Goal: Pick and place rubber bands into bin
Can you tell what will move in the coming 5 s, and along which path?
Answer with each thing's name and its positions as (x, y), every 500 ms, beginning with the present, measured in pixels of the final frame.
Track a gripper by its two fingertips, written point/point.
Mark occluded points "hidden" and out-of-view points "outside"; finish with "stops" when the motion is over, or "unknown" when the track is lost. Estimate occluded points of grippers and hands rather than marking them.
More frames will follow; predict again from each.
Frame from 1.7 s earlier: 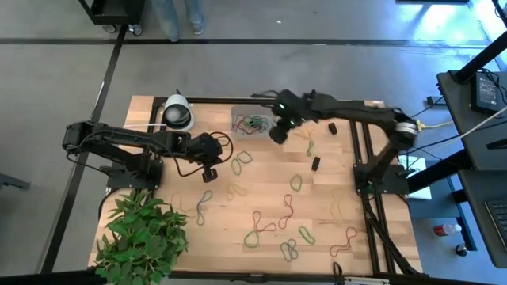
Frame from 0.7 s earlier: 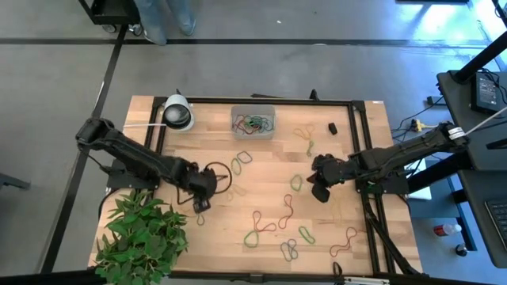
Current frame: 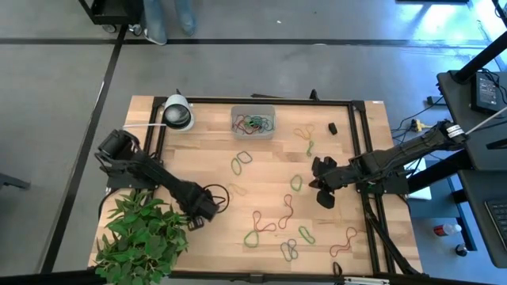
yellow rubber band: (181, 205) hidden hidden hidden hidden hidden hidden hidden hidden (253, 123) (253, 123)
robot's left gripper: (187, 207)/(189, 214) (192, 206)/(192, 206) (208, 180)/(208, 180) (240, 139)/(240, 139) (255, 109)/(255, 109) (250, 117)/(250, 117) (249, 116)/(252, 122) (254, 118)/(257, 122) (244, 165)/(244, 165) (232, 182)/(232, 182) (215, 174)/(215, 174)
robot's right gripper: (310, 187)/(310, 186) (310, 187)/(310, 187) (310, 187)/(310, 187) (309, 187)/(310, 186) (307, 177)/(308, 177) (307, 170)/(307, 169) (307, 168)/(307, 168) (306, 168)/(307, 168) (306, 168)/(306, 168) (304, 163)/(305, 163) (303, 143)/(304, 143)

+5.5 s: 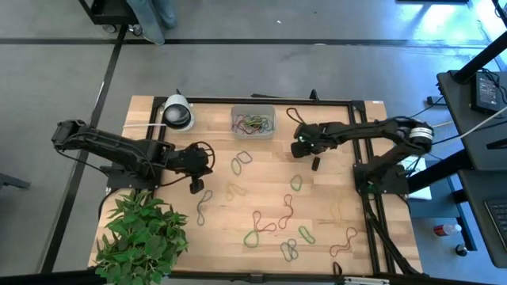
robot's left gripper: (212, 172)/(212, 172) (212, 172)/(212, 172) (212, 171)/(212, 171) (212, 170)/(212, 170) (213, 170)/(213, 170) (213, 169)/(213, 169) (217, 167)/(217, 167) (213, 177)/(213, 177) (204, 191)/(208, 196) (204, 201)/(206, 204) (215, 194)/(215, 194)
robot's right gripper: (305, 151)/(311, 150) (309, 153)/(310, 153) (302, 134)/(302, 134) (261, 118)/(261, 118) (256, 130)/(257, 129) (259, 125)/(265, 120) (265, 129)/(268, 124) (298, 165)/(299, 165) (311, 177)/(311, 177) (312, 182)/(312, 182) (313, 186)/(313, 186)

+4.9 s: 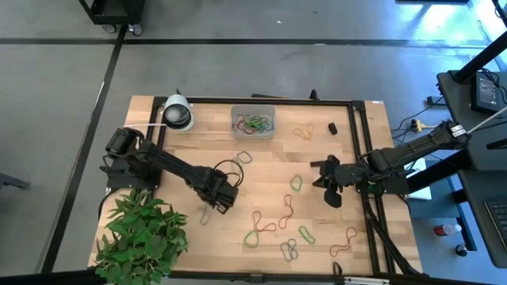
gray rubber band: (207, 208) hidden hidden hidden hidden (251, 127) stops
robot's left gripper: (211, 198)/(211, 198) (234, 165)/(234, 165) (255, 119)/(255, 120) (252, 115)/(252, 115) (249, 122)/(250, 125) (244, 113)/(247, 120) (241, 128)/(241, 128) (234, 151)/(234, 151) (227, 158)/(227, 158) (216, 159)/(216, 159) (207, 160)/(207, 160)
robot's right gripper: (313, 186)/(313, 186) (313, 186)/(313, 185) (312, 180)/(312, 180) (310, 165)/(310, 165) (310, 155)/(310, 155) (309, 142)/(310, 142) (304, 120)/(310, 116) (324, 125)/(332, 122) (329, 132)/(336, 129) (333, 134)/(333, 134) (301, 115)/(301, 115)

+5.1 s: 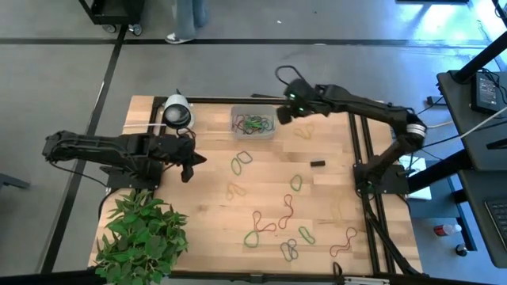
robot's left gripper: (206, 160)/(206, 160) (206, 160)/(206, 160) (206, 160)/(206, 160) (206, 160)/(206, 160) (206, 160)/(206, 160) (206, 159)/(206, 160) (206, 159)/(206, 159) (212, 165)/(212, 165) (219, 177)/(219, 177) (223, 192)/(223, 192) (235, 209)/(235, 209)
robot's right gripper: (291, 110)/(291, 110) (256, 113)/(256, 113) (255, 121)/(258, 119) (254, 122)/(260, 119) (253, 124)/(259, 121) (260, 119)/(260, 118) (283, 157)/(283, 157) (312, 178)/(312, 178) (316, 187)/(316, 187) (318, 192)/(318, 191) (319, 196)/(320, 196)

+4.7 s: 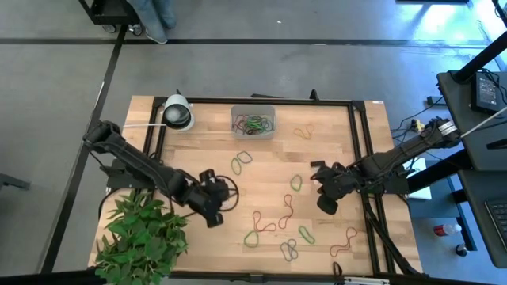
robot's left gripper: (227, 199)/(227, 200) (238, 213)/(238, 213) (234, 206)/(234, 206) (231, 187)/(233, 192) (229, 185)/(231, 190) (230, 189)/(230, 189) (231, 190)/(231, 190) (238, 173)/(238, 173) (247, 131)/(248, 131) (252, 122)/(252, 122) (250, 124)/(252, 128)
robot's right gripper: (318, 193)/(318, 193) (320, 198)/(320, 198) (322, 202)/(322, 201) (321, 201)/(321, 201) (320, 202)/(320, 201) (319, 202)/(319, 202) (319, 202)/(319, 202) (317, 199)/(317, 198) (313, 188)/(313, 188) (310, 178)/(311, 178) (309, 173)/(310, 173)

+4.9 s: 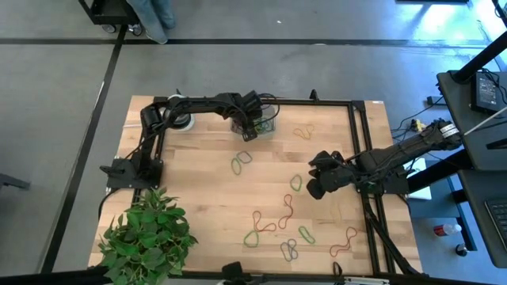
robot's left gripper: (251, 125)/(251, 127) (248, 115)/(251, 121) (240, 132)/(243, 137) (235, 181)/(235, 181) (226, 194)/(226, 194) (215, 189)/(215, 189) (211, 188)/(211, 188) stops
robot's right gripper: (310, 174)/(310, 174) (309, 172)/(310, 172) (309, 172)/(310, 172) (310, 175)/(310, 175) (310, 180)/(310, 179) (311, 180)/(311, 180) (325, 190)/(325, 190) (335, 207)/(339, 206) (332, 208)/(342, 207) (336, 208)/(337, 208) (333, 197)/(333, 197)

